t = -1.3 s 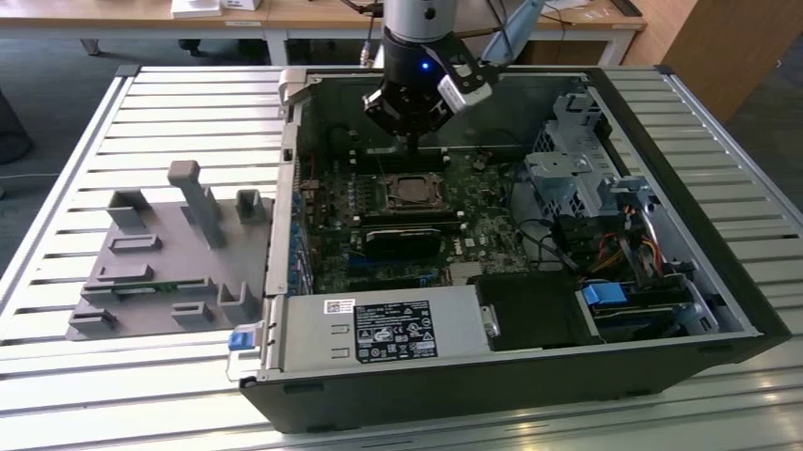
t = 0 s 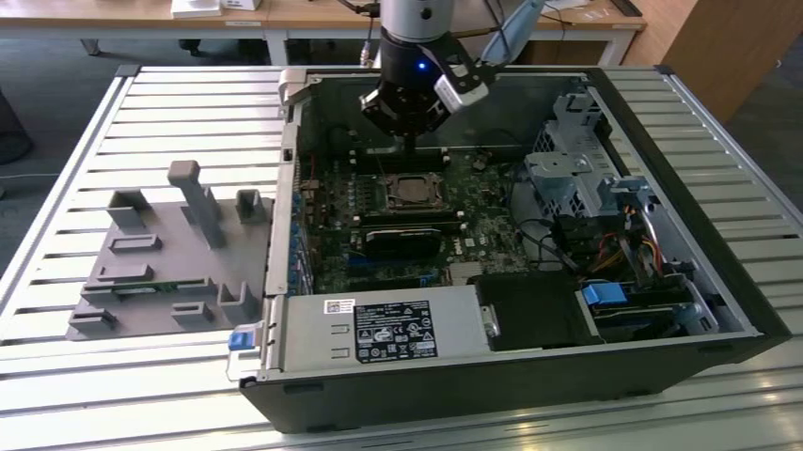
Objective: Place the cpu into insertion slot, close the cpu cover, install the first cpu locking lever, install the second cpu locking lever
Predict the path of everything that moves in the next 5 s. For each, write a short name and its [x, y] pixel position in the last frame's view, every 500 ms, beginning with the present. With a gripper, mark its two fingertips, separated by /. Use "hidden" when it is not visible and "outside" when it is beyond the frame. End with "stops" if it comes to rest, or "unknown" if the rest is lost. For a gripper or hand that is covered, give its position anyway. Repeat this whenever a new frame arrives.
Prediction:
gripper: [404, 166]/[404, 167] [401, 167]/[401, 167] [400, 167]/[400, 167] [398, 167]/[398, 167] [393, 167]/[393, 167] [390, 167]/[389, 168] [385, 168]/[384, 168] [381, 168]/[381, 168] [378, 168]/[377, 168] [374, 168]/[374, 168] [371, 169]/[371, 169]

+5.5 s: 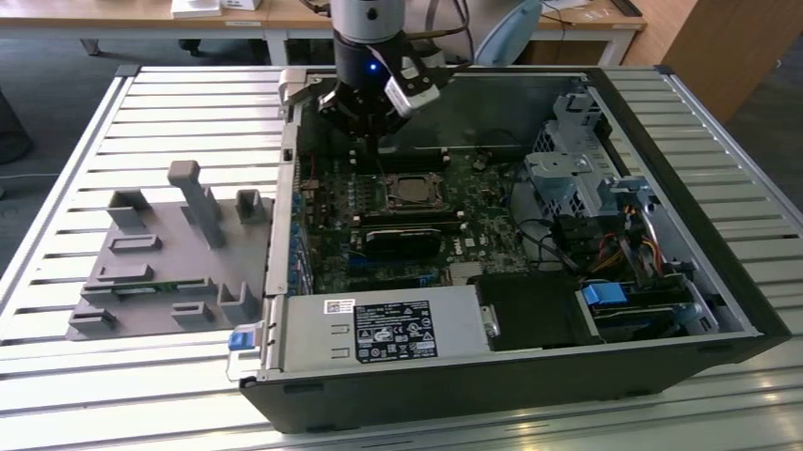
metal cpu locking lever: [378, 160] [378, 160] [378, 160] [378, 160] [378, 160] [378, 160] [380, 160] [382, 159] [389, 160] [400, 163] [406, 165]
gripper: [367, 169]/[367, 169] [364, 169]/[364, 169] [362, 168]/[362, 168] [361, 166]/[361, 166] [361, 164]/[361, 164] [362, 164]/[362, 164] [366, 163]/[366, 163] [372, 163]/[372, 163] [379, 163]/[379, 163] [387, 162]/[387, 162] [391, 162]/[391, 162]

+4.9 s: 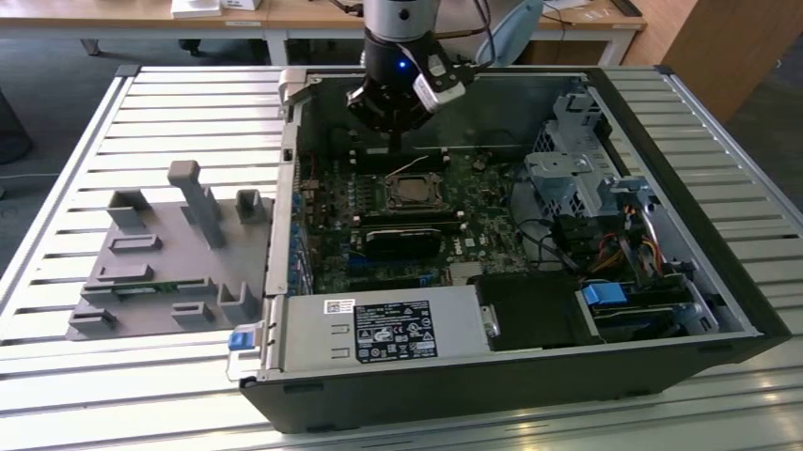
gripper: [391, 162]/[390, 162] [391, 162]/[390, 162] [391, 162]/[390, 162] [392, 164]/[391, 164] [396, 164]/[396, 164] [399, 165]/[399, 165] [401, 166]/[400, 166] [402, 167]/[402, 167] stops

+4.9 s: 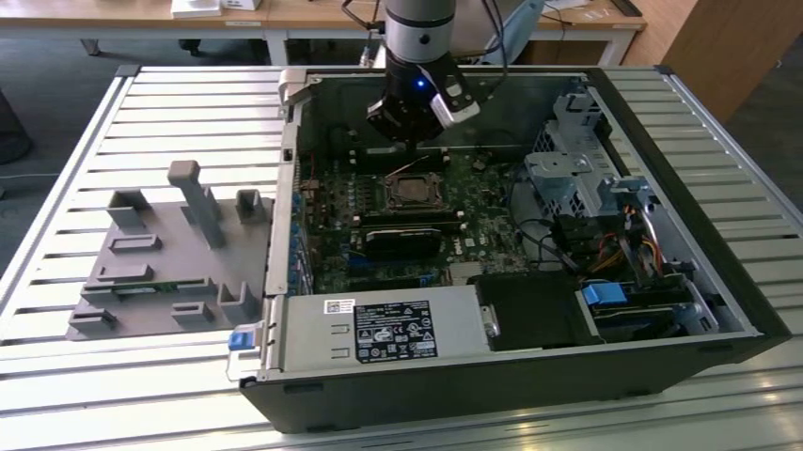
gripper: [406, 170]/[406, 170] [408, 170]/[407, 170] [410, 170]/[409, 170] [412, 171]/[412, 171] [414, 173]/[414, 173] [415, 175]/[415, 175] [416, 177]/[416, 177] stops

